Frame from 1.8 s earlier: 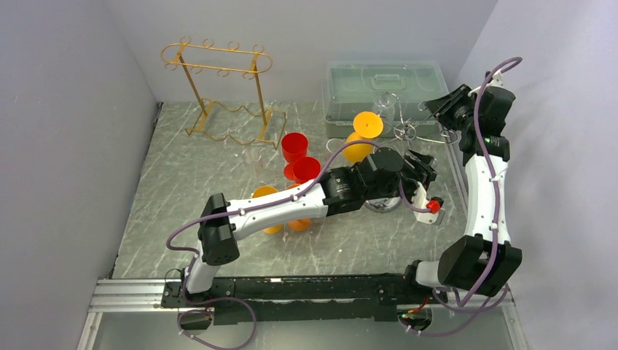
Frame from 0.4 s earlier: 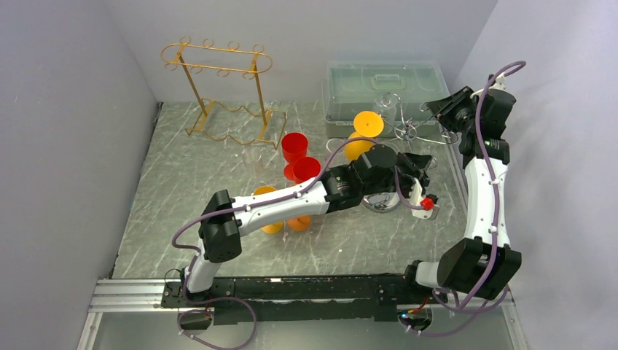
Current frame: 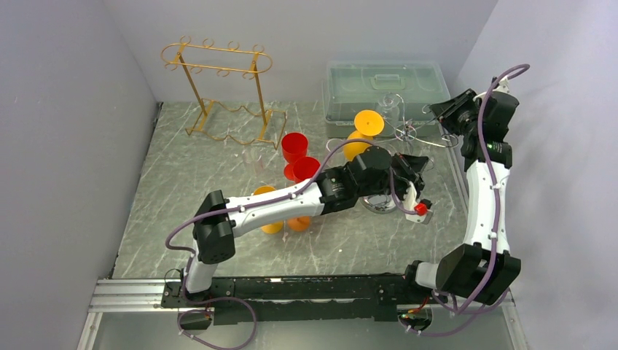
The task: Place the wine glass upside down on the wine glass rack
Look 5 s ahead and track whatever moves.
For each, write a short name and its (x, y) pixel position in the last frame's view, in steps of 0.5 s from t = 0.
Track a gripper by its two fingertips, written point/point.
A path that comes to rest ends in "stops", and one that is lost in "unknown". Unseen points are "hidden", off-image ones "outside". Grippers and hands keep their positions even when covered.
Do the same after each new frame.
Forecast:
yellow-orange plastic goblet: (362, 135) (364, 133) (371, 131) (374, 126) stops
round clear wine glass: hidden hidden (376, 159) (374, 153) (367, 149) (363, 150) stops
slim clear glass: (388, 113) (393, 113) (402, 114) (409, 113) (411, 113) (410, 116) stops
robot's left gripper: (425, 160)/(425, 160) (419, 161)/(419, 161) (418, 163)/(418, 163) (411, 158)/(411, 159) (399, 153)/(399, 153) (389, 150)/(388, 150) (377, 144)/(376, 149) (383, 146)/(378, 164) (378, 136)/(373, 172) (346, 111)/(351, 152) (340, 99)/(349, 141)
robot's right gripper: (434, 107)/(437, 110) (438, 111)/(441, 115) (448, 118)/(451, 122) (451, 121)/(454, 125) (453, 126)/(456, 130) (449, 129)/(452, 133) (447, 126)/(458, 138) (452, 121)/(465, 134) (439, 136)/(444, 137) (404, 203)/(404, 203) (386, 224)/(386, 225)

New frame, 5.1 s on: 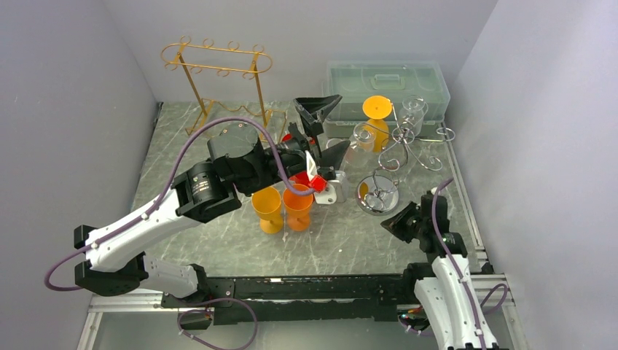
chrome wire glass rack: (402, 158) (401, 156) (401, 155) (400, 153) (400, 152) (398, 149) (394, 145) stops
yellow-orange plastic goblet: (377, 123) (376, 121) (376, 120) (377, 118) (378, 116) (377, 113) (377, 109) stops
round clear wine glass: (361, 145) (360, 143) (359, 141) (359, 138) (358, 135) (356, 130) (353, 124) stops
robot's left gripper: (340, 98)/(349, 141) (339, 99)/(348, 141) (338, 101)/(345, 143) (338, 102)/(345, 144) (337, 103)/(344, 145) (337, 104)/(344, 146) (338, 103)/(344, 145) (314, 90)/(324, 131) (259, 99)/(276, 134) (225, 118)/(247, 147) (204, 123)/(232, 148)
robot's right gripper: (383, 223)/(384, 223) (384, 224)/(384, 224) (376, 213)/(376, 213) (363, 205)/(363, 205) (394, 208)/(394, 208) (387, 206)/(387, 207) (370, 201)/(370, 201) (363, 195)/(363, 195) (349, 220)/(351, 220) (310, 188)/(322, 185) (285, 170)/(294, 166)

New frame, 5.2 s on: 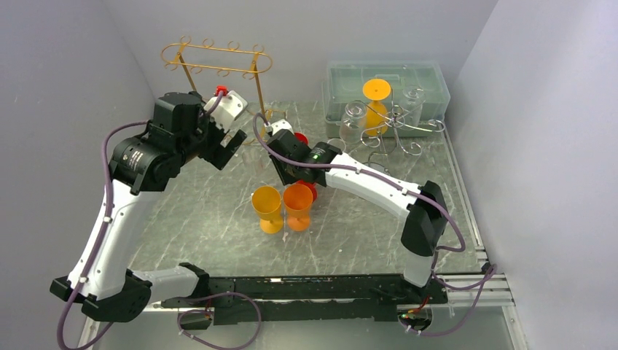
red plastic goblet: (306, 178) (306, 178) (306, 178) (305, 173) (303, 147) (305, 123) (296, 125) (287, 132) (274, 166) (274, 159) (296, 160)
robot's left gripper: (200, 124)/(229, 148) (200, 124)/(229, 148) (203, 127)/(231, 151) (200, 128)/(229, 153) (209, 137)/(236, 161) (235, 136)/(260, 156) (249, 128)/(271, 146) (256, 118)/(256, 118) (256, 137)/(256, 137) (261, 134)/(261, 134) (260, 135)/(261, 142)
robot's right gripper: (285, 175)/(293, 171) (286, 174)/(294, 170) (292, 172)/(298, 169) (291, 170)/(291, 170) (305, 136)/(305, 136) (307, 123)/(308, 123) (297, 120)/(297, 119) (291, 149)/(302, 142) (313, 178)/(335, 160) (277, 186)/(296, 165) (265, 186)/(281, 166)

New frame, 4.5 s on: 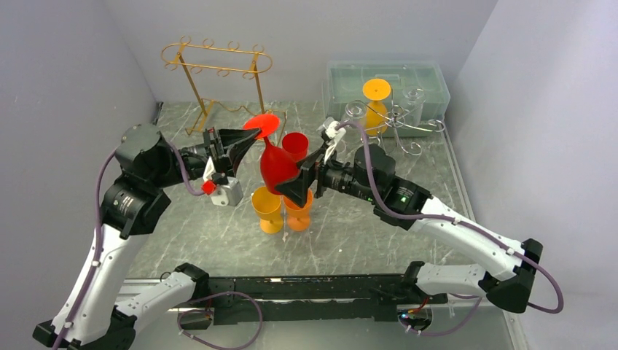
red plastic goblet: (274, 159) (298, 160) (340, 168) (371, 171) (376, 164) (374, 158) (365, 154) (362, 156) (365, 158) (367, 159) (370, 159)
robot's left gripper: (260, 133)/(260, 133) (259, 129)/(263, 148) (239, 115)/(253, 155) (222, 134)/(239, 171) (217, 138)/(235, 174) (216, 139)/(234, 175) (216, 141)/(234, 177) (216, 141)/(234, 177) (216, 141)/(234, 177) (218, 144)/(235, 179) (223, 141)/(242, 172)
robot's right gripper: (275, 186)/(294, 165) (268, 187)/(284, 168) (329, 193)/(348, 180) (352, 190)/(374, 185) (363, 177)/(385, 176) (358, 172)/(380, 171) (349, 169)/(371, 166) (347, 171)/(368, 165) (351, 177)/(372, 171) (353, 177)/(381, 173) (359, 182)/(387, 179)

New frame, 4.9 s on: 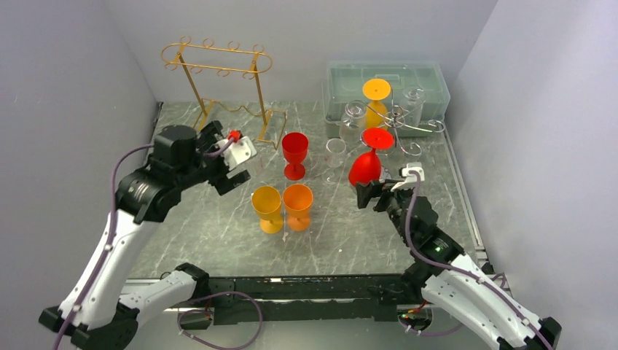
long-stemmed clear wine glass: (255, 164) (255, 164) (255, 164) (255, 164) (255, 164) (255, 164) (249, 155) (231, 129) (217, 109) (207, 96) (245, 102)
robot's left gripper: (223, 141)/(241, 172) (228, 136)/(249, 158) (220, 131)/(243, 143) (219, 132)/(244, 147) (222, 140)/(245, 152) (230, 143)/(249, 152) (246, 157)/(249, 158) (228, 144)/(230, 145) (178, 105)/(180, 107) (186, 103)/(189, 106) (187, 111)/(190, 113)
robot's right gripper: (358, 182)/(386, 179) (360, 186)/(386, 180) (377, 129)/(404, 126) (356, 136)/(376, 132) (325, 142)/(344, 137) (334, 151)/(353, 147) (334, 153)/(351, 149) (320, 149)/(341, 144) (264, 123)/(285, 125) (206, 115)/(220, 126) (183, 94)/(192, 106)

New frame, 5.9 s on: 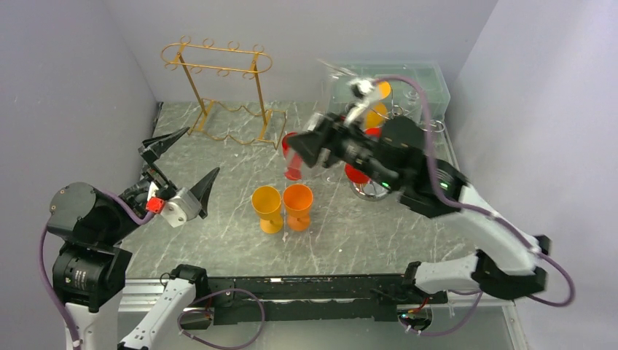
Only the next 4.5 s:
long-stemmed clear wine glass: (317, 116) (328, 150) (272, 190) (267, 189) (266, 185) (266, 181) (306, 172) (379, 158) (423, 157) (427, 161)
robot's left gripper: (190, 128)/(219, 166) (207, 121)/(233, 162) (236, 116)/(249, 162) (239, 149)/(241, 155) (239, 154)/(239, 154) (233, 142)/(233, 142) (228, 133)/(237, 154) (225, 125)/(241, 163) (230, 123)/(244, 159) (233, 125)/(246, 160)
robot's right gripper: (287, 137)/(303, 130) (319, 181)/(332, 166) (264, 214)/(271, 196) (256, 217)/(263, 198) (263, 211)/(271, 192) (268, 217)/(284, 185) (275, 208)/(286, 189) (356, 187)/(373, 174) (409, 181)/(431, 181) (401, 183)/(421, 187)

